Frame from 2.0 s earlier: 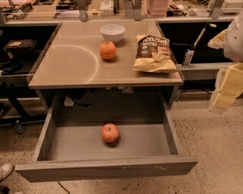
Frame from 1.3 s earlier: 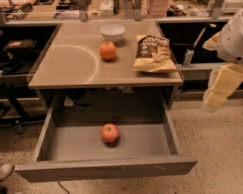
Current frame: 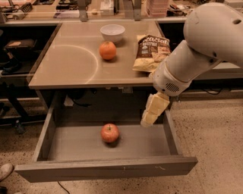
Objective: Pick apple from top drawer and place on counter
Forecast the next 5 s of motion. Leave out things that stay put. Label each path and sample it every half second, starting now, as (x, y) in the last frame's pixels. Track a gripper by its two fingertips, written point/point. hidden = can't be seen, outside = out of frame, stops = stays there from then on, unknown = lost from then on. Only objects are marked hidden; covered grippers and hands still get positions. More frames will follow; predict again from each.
robot gripper: (145, 125)/(150, 77) (135, 137)/(139, 92) (130, 142)/(134, 99) (125, 143)/(131, 102) (116, 143)/(124, 102) (109, 144)/(119, 104) (105, 147)/(116, 110) (103, 148)/(114, 114) (103, 145)/(112, 118) (103, 143)/(110, 122) (103, 142)/(109, 123)

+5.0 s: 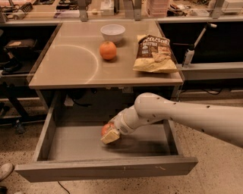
red apple: (110, 132) (108, 130) (99, 125) (86, 117) (77, 104) (69, 89) (66, 75) (70, 68) (71, 67) (72, 66) (73, 65)
robot gripper: (103, 142)/(109, 123) (101, 140)/(107, 121) (90, 135)/(98, 115) (76, 127)/(85, 108) (66, 115)/(76, 95) (57, 99)/(69, 80) (54, 84)/(66, 66) (59, 76)/(70, 60) (61, 74)/(72, 59) (63, 71)/(74, 57) (64, 70)/(74, 56)

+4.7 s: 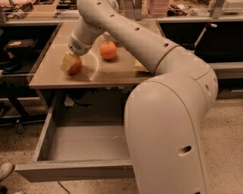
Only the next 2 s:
robot gripper: (64, 70)/(74, 56) (64, 70)/(74, 56) (63, 70)/(73, 56) (62, 72)/(74, 54) (58, 75)/(76, 48)

